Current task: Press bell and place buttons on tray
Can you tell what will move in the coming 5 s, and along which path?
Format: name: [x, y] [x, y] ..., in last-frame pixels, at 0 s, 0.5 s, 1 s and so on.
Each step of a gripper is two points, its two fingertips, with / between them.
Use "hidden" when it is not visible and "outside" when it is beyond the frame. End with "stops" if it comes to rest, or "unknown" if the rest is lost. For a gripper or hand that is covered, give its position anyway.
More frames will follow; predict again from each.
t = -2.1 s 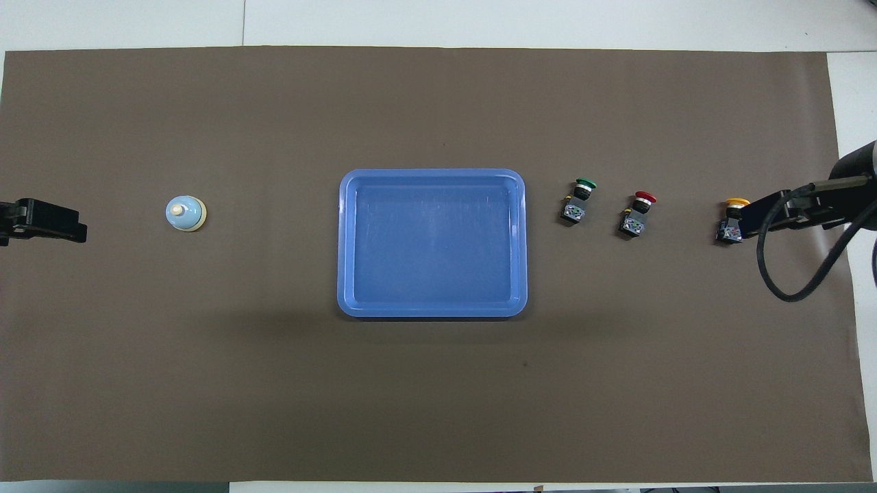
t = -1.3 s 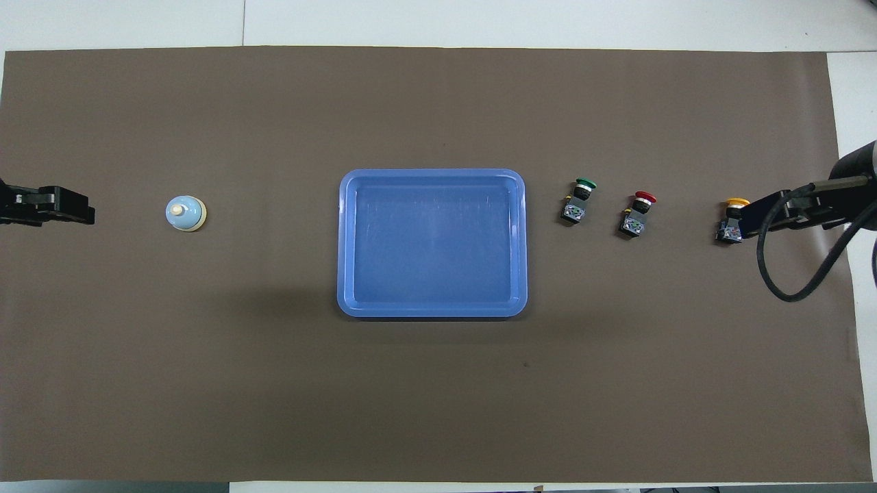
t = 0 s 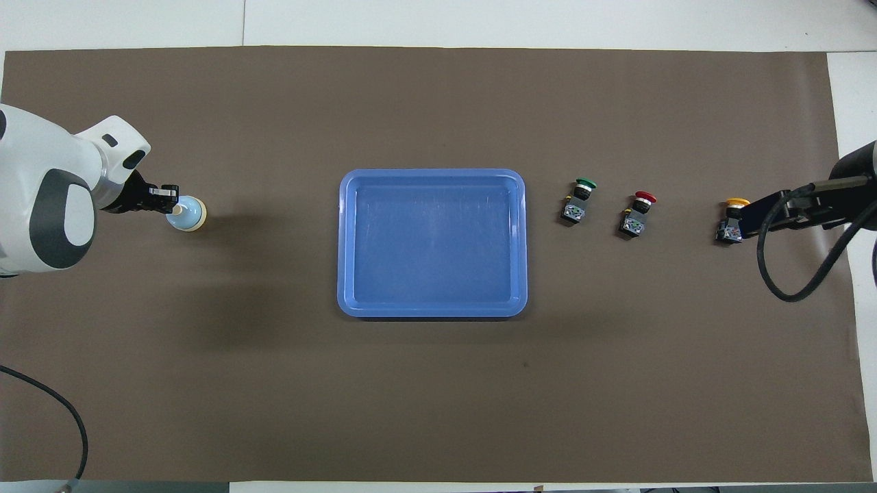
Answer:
robot's left gripper: [163, 207]/[163, 207] [170, 207]/[170, 208] [114, 203]/[114, 203] [57, 235]/outside [74, 237]/outside [75, 243]/outside [68, 243]/outside stops
robot's right gripper: [823, 220]/[746, 229] [823, 220]/[746, 229] [826, 221]/[749, 229] [843, 221]/[765, 227] [829, 215]/[752, 220] [738, 215]/[671, 212] [645, 212]/[590, 203] [622, 216]/[572, 201] [597, 214]/[551, 198] [593, 210]/[549, 194] [580, 207]/[558, 198]

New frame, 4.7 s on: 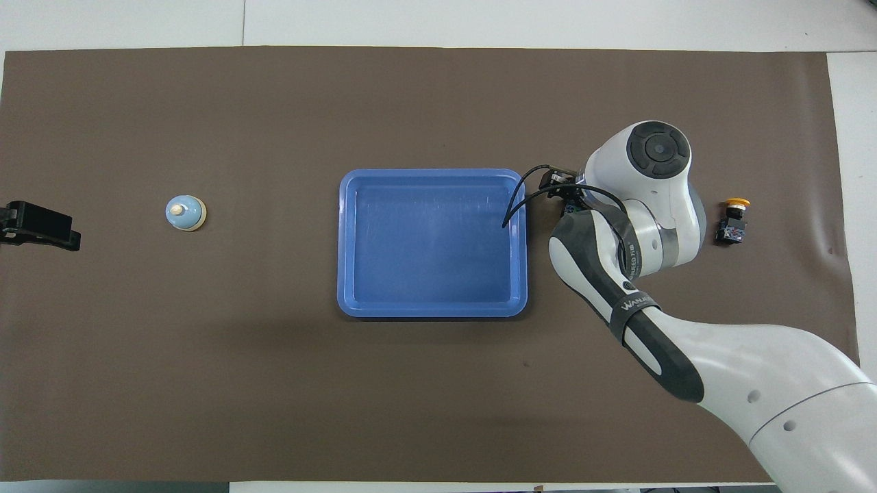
green push button: [578, 201] hidden hidden hidden hidden hidden [474, 259] stops
robot's right gripper: [593, 209]/[552, 194] [578, 206]/[559, 199] [566, 200]/[544, 193] [485, 246]/[463, 245] [488, 260]/[467, 260] [503, 257]/[454, 254] [617, 211]/[561, 199] [678, 212]/[626, 200] [666, 222]/[619, 209] [659, 229]/[615, 216] [645, 226]/[625, 220]

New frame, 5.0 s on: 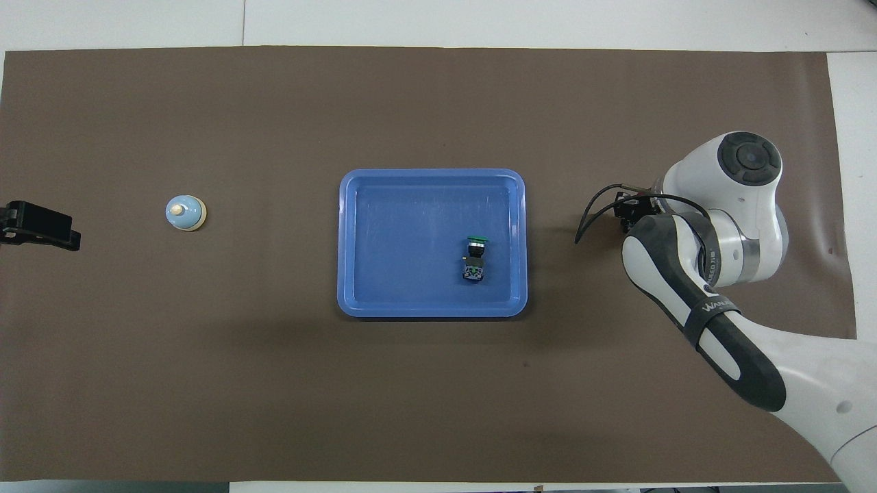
red push button: [637, 214] [601, 192] hidden hidden hidden hidden [423, 260] stops
robot's right gripper: [645, 226]/[625, 220] [619, 208]/[597, 203] [511, 224]/[488, 220] [433, 254]/[411, 251] [433, 259]/[412, 256] [433, 271]/[407, 266] [468, 256]/[419, 242] [601, 207]/[546, 192] [739, 199]/[681, 191] [764, 223]/[712, 211] [760, 233]/[710, 221]

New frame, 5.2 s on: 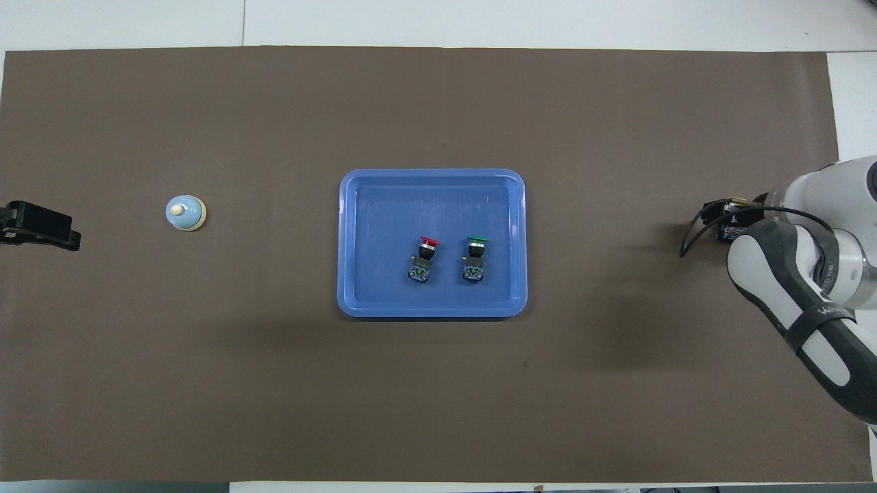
yellow push button: [733, 220] [733, 220] [730, 220] [711, 202] [507, 193] hidden hidden hidden [377, 249] stops
robot's right gripper: [757, 231]/[708, 220] [749, 230]/[708, 221] [734, 229]/[712, 225] [680, 200]/[656, 197] [529, 219]/[504, 214] [414, 242]/[391, 237] [390, 261]/[369, 257] [396, 259]/[359, 248] [492, 204]/[440, 181] [656, 169]/[592, 163] [791, 175]/[716, 182]

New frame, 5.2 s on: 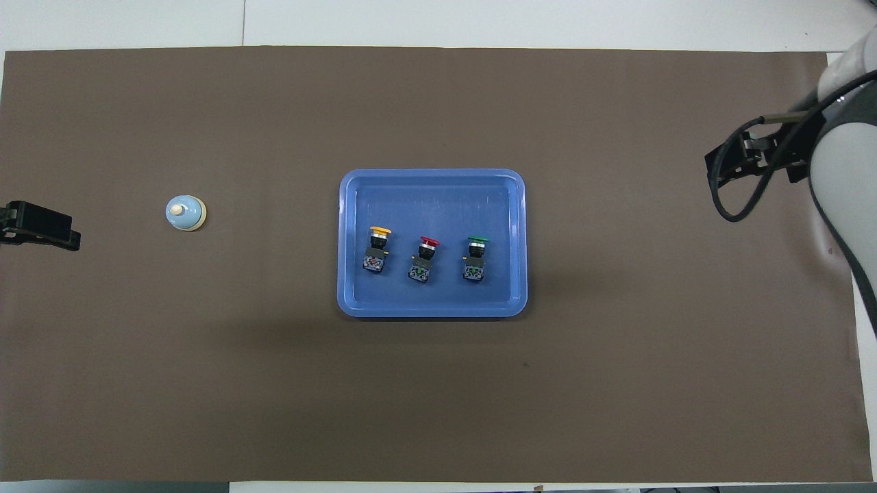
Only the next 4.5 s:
robot's left gripper: [66, 242]/outside [67, 242]/outside [76, 208]/[44, 210] [134, 182]/[134, 182] [155, 195]/[154, 195] [166, 205]/[166, 205] [168, 208]/[168, 208] [101, 196]/[71, 198] [57, 232]/outside [69, 235]/outside
robot's right gripper: [824, 197]/[744, 203] [852, 235]/[771, 238] stops

